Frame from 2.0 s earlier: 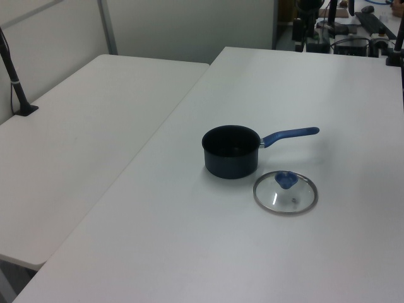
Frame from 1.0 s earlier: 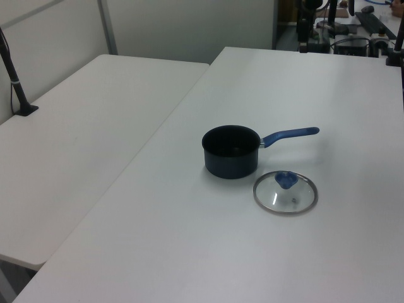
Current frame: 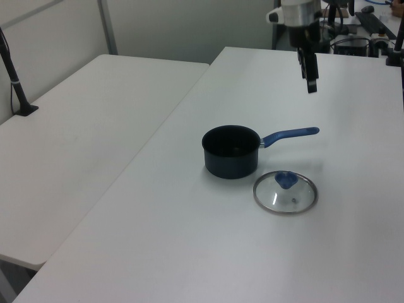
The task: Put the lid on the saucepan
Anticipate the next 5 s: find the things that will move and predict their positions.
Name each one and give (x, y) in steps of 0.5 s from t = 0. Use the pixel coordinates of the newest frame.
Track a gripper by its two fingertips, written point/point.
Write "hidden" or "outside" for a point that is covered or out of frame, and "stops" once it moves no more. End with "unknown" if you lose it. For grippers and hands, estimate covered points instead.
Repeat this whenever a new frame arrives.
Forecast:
gripper: (307, 80)/(312, 93) (302, 117)/(308, 135) (289, 144)/(292, 163) (286, 154)/(288, 174) (283, 166)/(285, 186) (283, 165)/(286, 186) (288, 169)/(293, 190) (284, 167)/(288, 187) stops

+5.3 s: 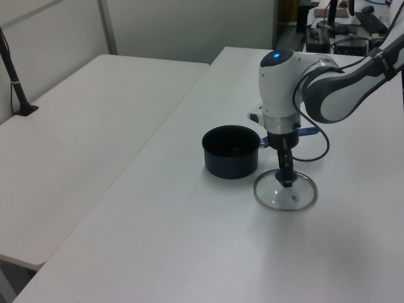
glass lid with blue knob: (285, 188) (285, 188) (285, 188) (285, 188) (285, 188) (285, 188) (285, 185) (286, 176) (287, 163) (278, 146) (261, 130)
gripper: (286, 171)/(288, 187) (286, 169)/(288, 183) (289, 163)/(291, 178) (291, 163)/(294, 181) (290, 170)/(293, 188) (286, 174)/(288, 188) (286, 174)/(288, 188) (288, 162)/(290, 175) (289, 150)/(291, 163) (281, 132)/(282, 145) (267, 116)/(264, 126)

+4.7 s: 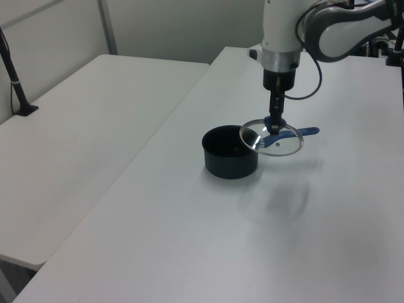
glass lid with blue knob: (272, 136) (255, 127) (241, 130) (235, 134) (229, 136) (227, 137) (227, 138) (228, 139) (228, 140) (230, 140) (236, 142)
gripper: (276, 123)/(275, 134) (261, 113)/(257, 123) (248, 120)/(241, 128) (241, 118)/(232, 126) (236, 127)/(226, 135) (235, 126)/(225, 134) (235, 127)/(225, 136) (235, 128)/(226, 137) (235, 129)/(226, 138) (236, 129)/(226, 138) (242, 131)/(233, 140)

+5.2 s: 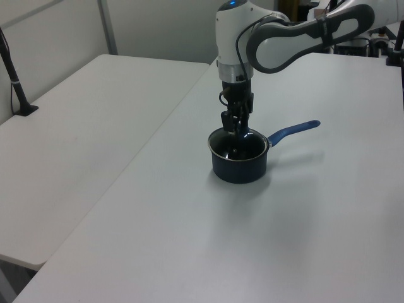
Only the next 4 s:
glass lid with blue knob: (239, 143) (241, 143) (244, 144) (247, 144) (252, 146) (257, 147) stops
dark saucepan with blue handle: (247, 153) (249, 153) (252, 154) (255, 155) (260, 156) (265, 157) stops
gripper: (244, 131)/(235, 141) (247, 131)/(238, 141) (250, 132)/(242, 142) (252, 132)/(243, 142) (260, 134)/(251, 144) (266, 136)/(257, 146) (269, 132)/(255, 148) (268, 112)/(254, 127) (288, 74)/(281, 87)

